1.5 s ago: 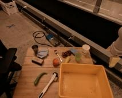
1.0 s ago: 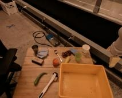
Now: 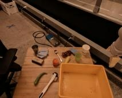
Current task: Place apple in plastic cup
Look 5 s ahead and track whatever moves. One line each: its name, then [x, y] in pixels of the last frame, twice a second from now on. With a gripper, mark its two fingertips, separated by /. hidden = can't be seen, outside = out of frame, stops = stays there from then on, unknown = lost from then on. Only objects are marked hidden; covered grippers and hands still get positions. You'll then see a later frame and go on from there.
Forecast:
robot's right gripper: [110, 67]/[106, 52] [110, 67]/[106, 52] [107, 64]/[103, 49] [95, 62]/[89, 48] [85, 62]/[79, 48] [84, 62]/[77, 48] [72, 62]/[65, 49] [61, 65]/[53, 53] [58, 66]/[50, 55] [59, 65]/[51, 55] [59, 63]/[52, 53]

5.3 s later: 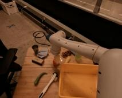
red apple: [56, 62] [56, 62] [56, 62] [56, 63] [60, 60] [66, 56] [72, 51] [78, 50] [78, 52] [78, 53] [78, 53]
robot's right gripper: [57, 63]/[50, 54] [56, 63]/[50, 54] [57, 66]/[52, 57] [57, 66]/[54, 61] [56, 63]/[56, 63] [58, 56]/[58, 56] [70, 51]/[70, 50] [81, 51]/[80, 50] [80, 54]/[80, 53] [75, 57]/[74, 52] [80, 58]/[77, 47]

